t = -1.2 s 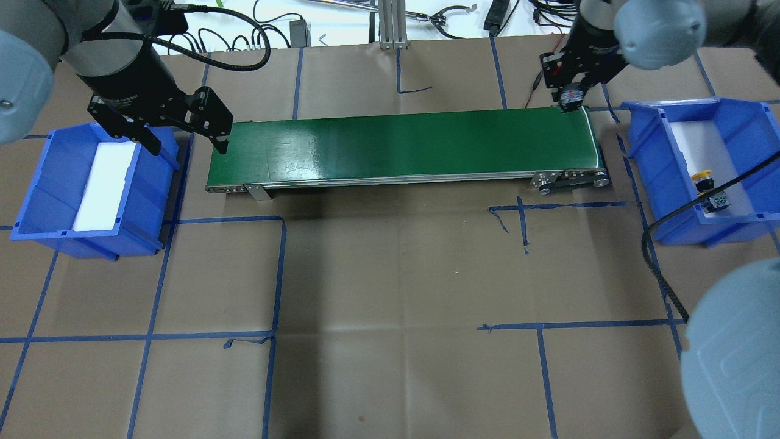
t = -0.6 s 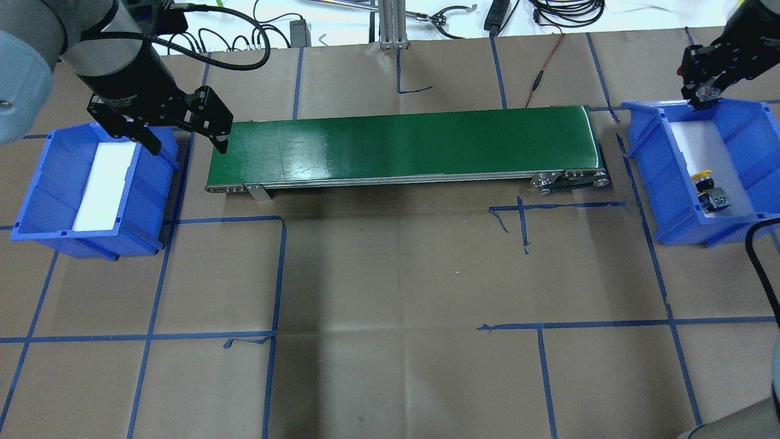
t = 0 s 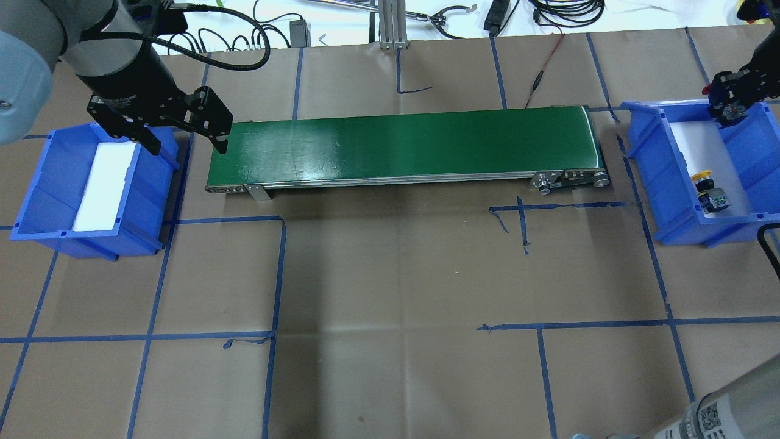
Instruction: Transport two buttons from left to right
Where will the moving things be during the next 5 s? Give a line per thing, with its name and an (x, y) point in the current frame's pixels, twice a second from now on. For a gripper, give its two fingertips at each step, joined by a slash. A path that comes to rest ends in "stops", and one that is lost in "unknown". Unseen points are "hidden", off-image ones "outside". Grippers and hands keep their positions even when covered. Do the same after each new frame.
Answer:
red-capped push button: (725, 109) (715, 121) (700, 141) (694, 144) (689, 146) stops
robot's right gripper: (715, 110)/(737, 108) (705, 125)/(725, 121) (690, 145)/(709, 141) (681, 148)/(703, 145) (672, 139)/(714, 134) (692, 115)/(738, 108) (708, 97)/(761, 87) (634, 105)/(690, 91) (543, 118)/(608, 117) (506, 131)/(572, 133) (509, 137)/(575, 138)

